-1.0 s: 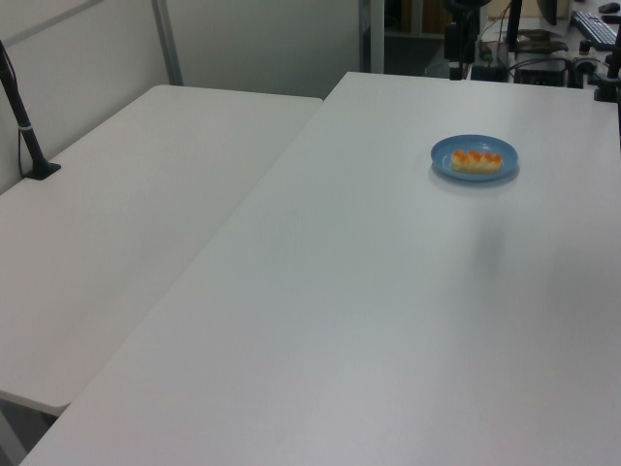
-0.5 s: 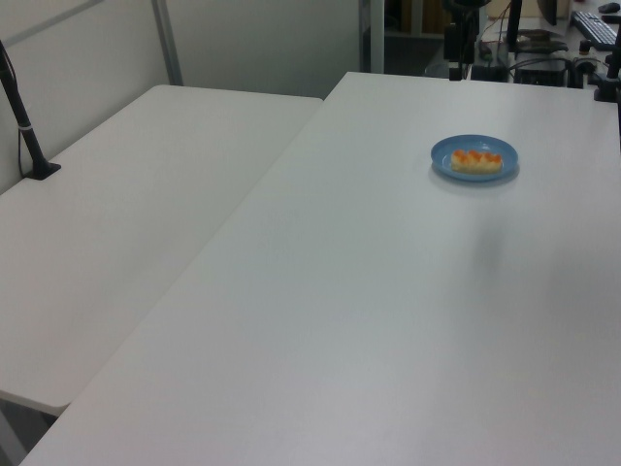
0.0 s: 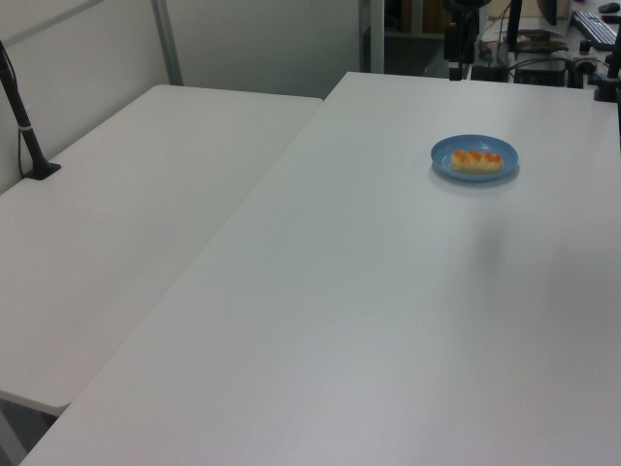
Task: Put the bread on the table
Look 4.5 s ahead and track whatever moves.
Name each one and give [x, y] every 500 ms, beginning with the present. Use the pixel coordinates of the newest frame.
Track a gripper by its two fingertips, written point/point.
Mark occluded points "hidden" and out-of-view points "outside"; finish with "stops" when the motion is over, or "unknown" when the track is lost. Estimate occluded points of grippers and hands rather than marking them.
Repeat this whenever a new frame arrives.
bread roll: [476, 162] [476, 162] [476, 162] [476, 162] [476, 161] [471, 148] [430, 138] [378, 179] [366, 192] [366, 192]
gripper: [468, 64]/[456, 80] [482, 76]/[473, 92] [488, 111]/[481, 132] [486, 138]/[480, 159] [482, 152]/[479, 164] [479, 151]/[478, 153] [438, 118]/[437, 120] [382, 166]/[381, 169] [374, 161]/[365, 184] [410, 96]/[396, 116]

